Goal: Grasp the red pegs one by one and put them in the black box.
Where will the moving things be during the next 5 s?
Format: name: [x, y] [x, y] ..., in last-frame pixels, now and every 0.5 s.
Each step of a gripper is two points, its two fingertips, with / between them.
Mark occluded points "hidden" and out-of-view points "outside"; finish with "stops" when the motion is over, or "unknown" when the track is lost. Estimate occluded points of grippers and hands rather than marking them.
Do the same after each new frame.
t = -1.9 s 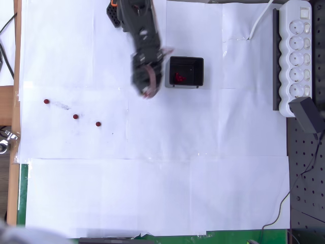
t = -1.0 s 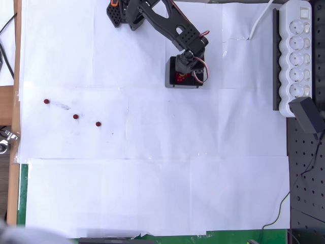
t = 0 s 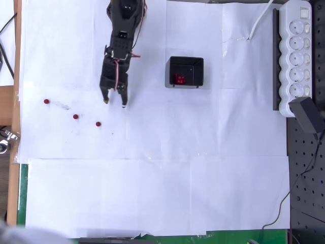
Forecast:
red peg: [98, 124] [98, 124] [98, 124] [98, 124] [98, 124] [96, 124] [100, 117] [109, 108] hidden hidden hidden
black robot gripper: [106, 102]/[124, 106] [93, 110]/[110, 116] [92, 115]/[109, 121] [91, 119]/[108, 124] [90, 121]/[107, 126] [90, 121]/[102, 125] [97, 115]/[104, 118] [115, 103]/[124, 105] [137, 93]/[150, 96] [159, 84]/[177, 86] [151, 84]/[170, 88]

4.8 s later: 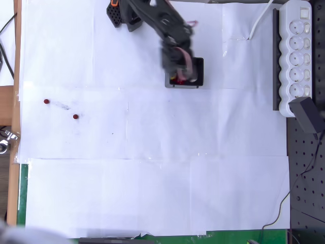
red peg: [76, 116] [76, 116] [76, 116] [76, 116] [76, 116] [76, 116] [75, 116] [74, 116] hidden [180, 72] hidden
black robot gripper: [173, 78]/[193, 80] [118, 94]/[136, 100] [82, 106]/[99, 113] [76, 109]/[93, 117] [72, 113]/[89, 121] [71, 114]/[85, 122] [70, 114]/[79, 120] [80, 111]/[87, 114] [127, 92]/[134, 93] [177, 73]/[187, 74] [170, 77]/[183, 79]

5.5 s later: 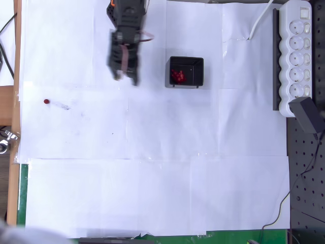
red peg: [46, 101] [46, 101] [46, 101] [46, 101] [46, 101] [46, 101] [45, 101] hidden [143, 72] [181, 71] [180, 75]
black robot gripper: [117, 78]/[136, 84] [81, 83]/[96, 92] [52, 88]/[64, 99] [49, 91]/[58, 101] [46, 94]/[53, 103] [43, 97]/[48, 104] [46, 95]/[51, 101] [74, 82]/[80, 86] [138, 72]/[147, 73] [176, 72]/[186, 72] [175, 75]/[192, 77]

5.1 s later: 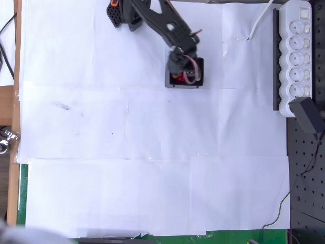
black robot gripper: [175, 76]/[193, 78] [137, 69]/[146, 71] [122, 64]/[128, 65] [122, 59]/[129, 61] [123, 57]/[129, 58] stops

